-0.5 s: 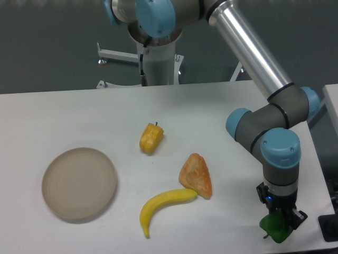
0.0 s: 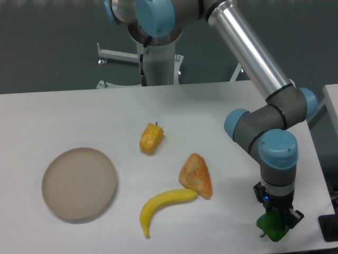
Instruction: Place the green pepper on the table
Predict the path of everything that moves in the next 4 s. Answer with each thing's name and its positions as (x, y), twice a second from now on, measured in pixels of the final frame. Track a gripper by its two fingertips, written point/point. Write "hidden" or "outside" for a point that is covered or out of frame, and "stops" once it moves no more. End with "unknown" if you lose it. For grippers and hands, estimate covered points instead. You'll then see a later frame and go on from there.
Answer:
green pepper: (273, 226) (265, 198) (258, 170) (250, 146) (245, 137) (244, 136) (246, 137) (248, 139) (250, 140)
gripper: (279, 222)/(276, 220) (271, 208)/(268, 206) (259, 171)/(256, 169) (256, 140)/(253, 138) (250, 135)/(247, 132) (249, 134)/(246, 132) (260, 139)/(244, 126) (276, 143)/(253, 127) (284, 161)/(259, 143)

